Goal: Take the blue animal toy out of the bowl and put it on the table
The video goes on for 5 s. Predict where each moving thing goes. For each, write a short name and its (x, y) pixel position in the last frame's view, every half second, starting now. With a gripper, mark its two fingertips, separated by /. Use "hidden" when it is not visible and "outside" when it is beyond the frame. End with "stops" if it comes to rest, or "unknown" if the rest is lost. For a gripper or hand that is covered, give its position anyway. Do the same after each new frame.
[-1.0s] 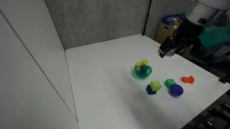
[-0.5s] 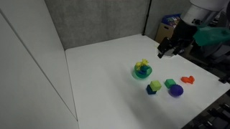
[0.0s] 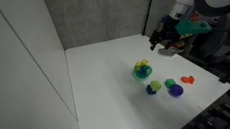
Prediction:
blue animal toy: (144, 68) (144, 68) (144, 68) (144, 68) (144, 68) (144, 68) (144, 67) (146, 65) (157, 63) (168, 61) (178, 61)
gripper: (166, 49)/(152, 50) (156, 51)/(144, 50) (154, 58)/(143, 59) (151, 62)/(141, 64) (151, 64)/(141, 67) (149, 66)/(142, 69) (146, 67)/(143, 68) (145, 62)/(142, 63) (150, 57)/(148, 57) (166, 56)/(163, 56) (185, 59)/(182, 59)

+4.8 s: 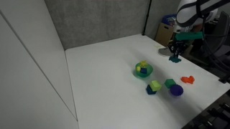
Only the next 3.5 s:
blue animal toy: (175, 59) (183, 64) (184, 69) (167, 76) stops
gripper: (177, 58)/(175, 58) (194, 60)/(191, 60) (200, 59)/(191, 59) (199, 56)/(184, 55) (192, 54)/(177, 53) (189, 52)/(176, 53) (189, 45)/(177, 48) (190, 45)/(178, 47)

